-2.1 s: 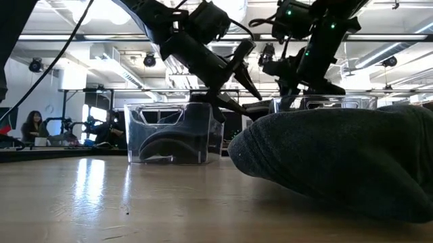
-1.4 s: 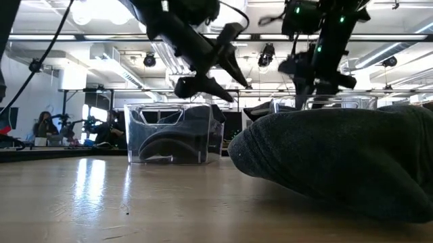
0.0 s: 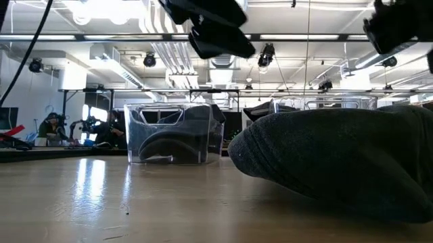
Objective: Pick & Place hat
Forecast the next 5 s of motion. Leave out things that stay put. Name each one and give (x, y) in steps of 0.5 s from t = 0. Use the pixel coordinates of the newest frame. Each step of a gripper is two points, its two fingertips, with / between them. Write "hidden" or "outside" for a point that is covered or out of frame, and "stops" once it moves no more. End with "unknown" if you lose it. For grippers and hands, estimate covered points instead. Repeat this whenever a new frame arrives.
dark grey baseball cap: (348, 161) (327, 162) (294, 159) (267, 152) (278, 126) (238, 65) (240, 39) (222, 34) (205, 30) (190, 26) (197, 29)
robot's left gripper: (248, 48)/(240, 19) (267, 123)/(266, 105) (243, 178)/(245, 180) (248, 163)/(253, 163) (252, 141)/(259, 135) outside outside (226, 27)/outside (246, 78)/(260, 56) (216, 18)/outside (118, 32)/(122, 23)
robot's right gripper: outside outside outside (351, 78)/(365, 118) (322, 49)/(329, 84) outside outside outside outside outside outside

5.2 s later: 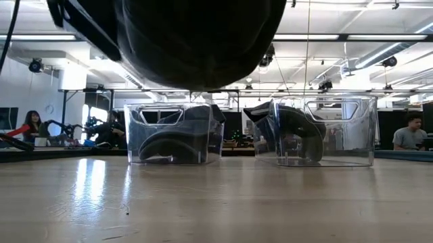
dark grey baseball cap: (200, 30) (216, 21) (233, 13) (221, 10) (241, 23) (292, 53) (293, 85) (296, 90) (306, 103) stops
clear plastic bin: (316, 131) (316, 131) (316, 131) (316, 131) (316, 131) (316, 131) (313, 131) (300, 131) stops
robot's left gripper: (120, 58)/(125, 46) (220, 11)/outside outside outside outside (157, 7)/outside (171, 25)/(173, 8) (177, 32)/(180, 15) (213, 38)/(220, 22) (225, 43)/(233, 24) (231, 70)/(238, 58)
robot's right gripper: outside outside outside outside outside (317, 6)/(318, 7) (307, 59)/(307, 60) (312, 75)/(327, 83) (310, 43)/(330, 58) (406, 49)/(425, 51) (369, 106)/(388, 115)

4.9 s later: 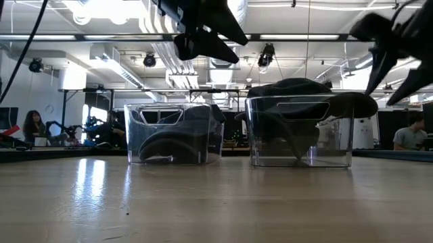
dark grey baseball cap: (306, 103) (306, 103) (305, 103) (332, 116) (341, 125) (330, 96) (297, 70) (249, 67) (250, 57) (264, 37) (270, 18)
clear plastic bin: (300, 131) (289, 132) (278, 132) (275, 132) (267, 132) (249, 132) (238, 132) stops
clear plastic bin: (174, 134) (174, 134) (174, 134) (174, 134) (173, 134) (163, 133) (155, 133) stops
blue-grey baseball cap: (181, 136) (181, 136) (181, 136) (181, 136) (181, 136) (171, 135) (163, 135) stops
dark olive baseball cap: (281, 133) (277, 133) (273, 134) (272, 133) (266, 133) (252, 133) (242, 133) stops
robot's left gripper: (236, 60)/(244, 44) (232, 92)/(238, 83) (241, 110)/(248, 104) (249, 104)/(256, 97) (238, 97)/(244, 89) (223, 95)/(226, 88) (185, 67)/(187, 61) (141, 75)/(141, 70) (141, 47)/(136, 39) (203, 22)/(204, 5) (230, 38)/(236, 22)
robot's right gripper: (368, 95)/(387, 104) (356, 110)/(372, 122) (334, 98)/(346, 113) (320, 75)/(332, 86) (332, 92)/(347, 99) (351, 99)/(352, 100) (318, 31)/(318, 31) (262, 54)/(263, 54) (276, 27)/(276, 27) (297, 22)/(297, 22) outside

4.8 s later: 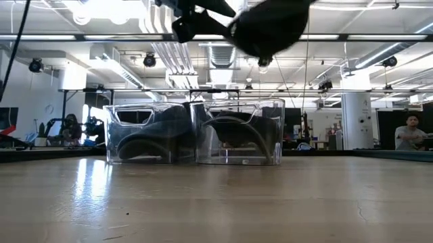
dark grey baseball cap: (272, 22) (268, 12) (244, 31) (225, 44) (238, 47) (241, 30) (235, 25) (234, 27) (226, 49) (229, 49) (235, 78)
robot's left gripper: (228, 31)/(233, 16) (229, 31)/(233, 10) (204, 50)/(208, 33) (216, 68)/(220, 52) (201, 17)/(198, 4) (213, 30)/(213, 40) (225, 24)/(225, 39) (230, 24)/(230, 27) (224, 26)/(224, 26) (221, 12)/(221, 12) (234, 61)/(234, 60)
robot's right gripper: outside outside (269, 15)/(269, 15) (242, 18)/(242, 18) (264, 29)/(264, 29) (267, 10)/(267, 10) (266, 4)/(266, 4) (267, 7)/(267, 7) outside/(281, 4) outside outside/(301, 1)

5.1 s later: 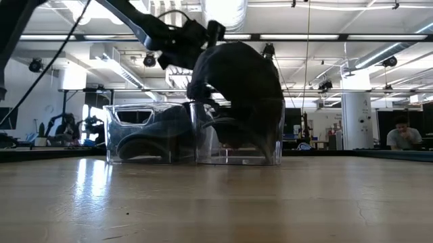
dark grey baseball cap: (237, 84) (253, 90) (264, 86) (284, 89) (296, 89) stops
clear plastic bin: (238, 132) (252, 131) (267, 130) (289, 129) (302, 129) stops
dark olive baseball cap: (241, 136) (253, 138) (266, 140) (287, 142) (299, 142) stops
robot's left gripper: (238, 69)/(238, 68) (247, 91)/(247, 90) (251, 94)/(253, 88) (250, 90)/(256, 75) (229, 39)/(231, 22) outside outside (134, 10)/outside (101, 100)/(98, 81) (99, 51)/(90, 30) (96, 52)/(79, 37)
robot's right gripper: outside/(302, 2) (285, 32)/(300, 39) (262, 78)/(277, 85) (276, 109)/(292, 115) (280, 108)/(296, 114) (285, 26)/(294, 39) outside/(336, 13) outside/(333, 10) (340, 33)/(335, 51) (343, 80)/(339, 93) (343, 84)/(339, 97)

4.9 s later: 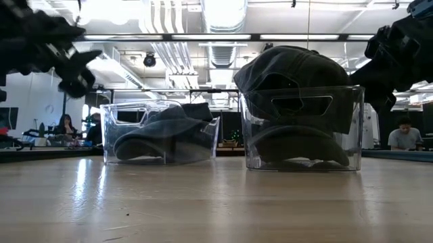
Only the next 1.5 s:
robot's left gripper: (99, 57)/(86, 38) (108, 63)/(98, 53) stops
robot's right gripper: (343, 83)/(339, 96) (343, 84)/(340, 97) (343, 84)/(340, 97) (354, 47)/(342, 59)

